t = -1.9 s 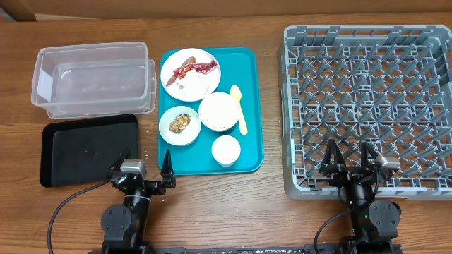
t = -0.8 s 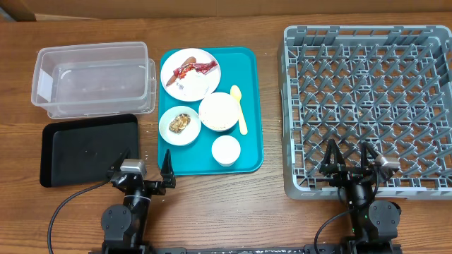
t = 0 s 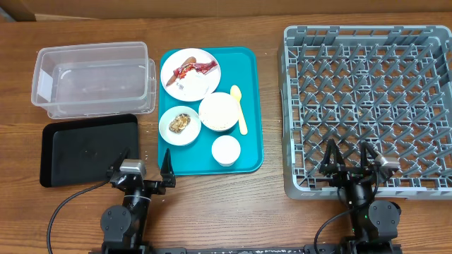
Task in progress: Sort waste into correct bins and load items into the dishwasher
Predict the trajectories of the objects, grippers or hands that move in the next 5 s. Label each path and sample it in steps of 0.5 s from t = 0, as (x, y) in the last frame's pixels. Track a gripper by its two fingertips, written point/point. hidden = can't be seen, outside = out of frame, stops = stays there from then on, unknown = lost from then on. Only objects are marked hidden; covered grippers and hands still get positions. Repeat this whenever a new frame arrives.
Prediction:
pink bowl: (219, 111) (219, 111) (219, 111) (219, 111) (219, 111) (219, 111) (219, 111) (219, 108) (217, 102) (206, 87) (185, 82)
white rice: (219, 114) (219, 114) (219, 114) (219, 114) (219, 114) (219, 114) (219, 114) (219, 111) (217, 106) (205, 90) (184, 86)
robot's left gripper: (131, 147)/(168, 150) (130, 136)/(170, 146) (128, 79)/(172, 92) (193, 57)/(230, 71) (231, 92)/(247, 95) (235, 110)/(248, 111) (237, 109)/(243, 110) (238, 108)/(242, 108) (237, 108)/(237, 108) (235, 84)/(235, 84) (206, 74)/(206, 74)
robot's right gripper: (329, 142)/(362, 143) (325, 143)/(363, 136) (335, 119)/(381, 109) (324, 98)/(365, 91) (315, 112)/(352, 107) stops

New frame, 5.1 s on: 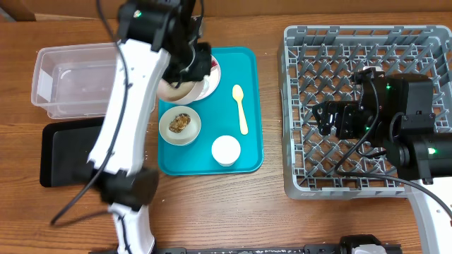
pink bowl: (180, 83) (126, 126) (117, 143) (111, 138) (106, 134) (92, 132) (88, 127) (92, 117) (117, 68) (222, 48) (225, 99)
white rice: (179, 87) (123, 130) (111, 150) (106, 155) (102, 159) stops
robot's left gripper: (200, 79)/(200, 79) (146, 117)/(146, 117) (129, 132)/(129, 132) (110, 135)/(110, 135) (100, 126)/(100, 126) (82, 126)/(82, 126) (73, 120)/(73, 120) (73, 120)/(73, 119) (118, 61)/(118, 60) (238, 59)/(239, 59) (240, 107)/(241, 107)

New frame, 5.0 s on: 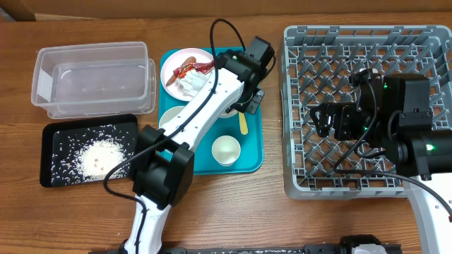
pink bowl: (225, 99) (222, 109) stops
white bowl: (179, 126) (179, 126) (179, 126) (179, 126) (179, 126) (179, 128) (168, 121) (105, 123) (114, 131) (90, 134) (96, 127)
brown food scrap: hidden hidden hidden (179, 123) hidden (179, 127) (168, 121) (103, 126) (110, 137) hidden (94, 155)
robot's left gripper: (240, 107)/(241, 107) (229, 111)/(248, 119) (201, 90)/(225, 94) (190, 116)/(208, 120) (194, 130)/(208, 133) (197, 137)/(198, 138) (197, 117)/(197, 117) (128, 117)/(128, 117) (119, 126)/(120, 125) (90, 131)/(90, 131) (86, 125)/(86, 125)

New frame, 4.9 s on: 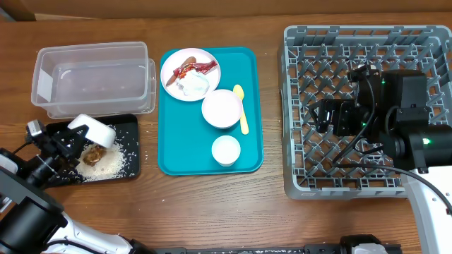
white bowl: (93, 131) (109, 109) (157, 110) (179, 121) (180, 128) stops
robot's left gripper: (87, 126)/(87, 126) (114, 106)/(114, 106) (180, 100)/(180, 100) (199, 128)/(200, 128) (192, 131)/(206, 134) (188, 109)/(212, 113) (186, 48)/(218, 48) (192, 87)/(217, 83) (192, 91)/(208, 88) (198, 80)/(198, 80) (147, 51)/(147, 50)

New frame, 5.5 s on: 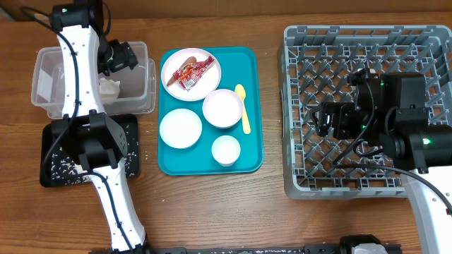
red wrapper: (194, 73) (194, 73) (194, 73) (193, 74) (198, 81) (200, 81) (201, 83) (201, 82) (201, 83) (182, 60) (141, 62)
orange carrot: (181, 71) (181, 71) hidden hidden (186, 79) (189, 80) hidden hidden hidden (183, 83) (182, 83)
pale pink plate: (191, 74) (191, 74) (191, 74) (192, 75) (198, 82) stops
robot's left gripper: (102, 83)/(133, 68) (150, 42)/(181, 42) (183, 60)/(210, 68) (185, 64)/(202, 70) (190, 73)/(203, 77) (192, 73)/(206, 78) (195, 80)/(199, 81) (194, 78)/(199, 80) (196, 82)/(196, 82) (190, 67)/(190, 67) (113, 56)/(113, 56)

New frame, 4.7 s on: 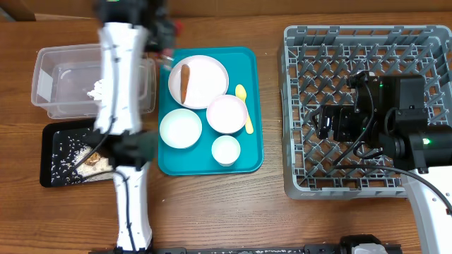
red wrapper: (169, 44) (121, 73) (127, 78) (127, 78) (127, 78) (127, 78) (127, 78) (127, 78) hidden (127, 78) (127, 78)
orange carrot: (183, 83) (181, 83) (181, 83) (181, 83) (181, 83) (182, 83) (182, 81) (180, 72) (158, 64) (124, 121) (115, 138)
robot's left gripper: (158, 46)/(158, 46) (103, 79)/(125, 68) (122, 49)/(153, 37) (174, 59)/(204, 57) (171, 70)/(195, 69) (177, 75)/(197, 75) (184, 85)/(190, 85) (180, 68)/(184, 68) (148, 26)/(154, 26) (118, 118)/(123, 117) (106, 149)/(110, 147)

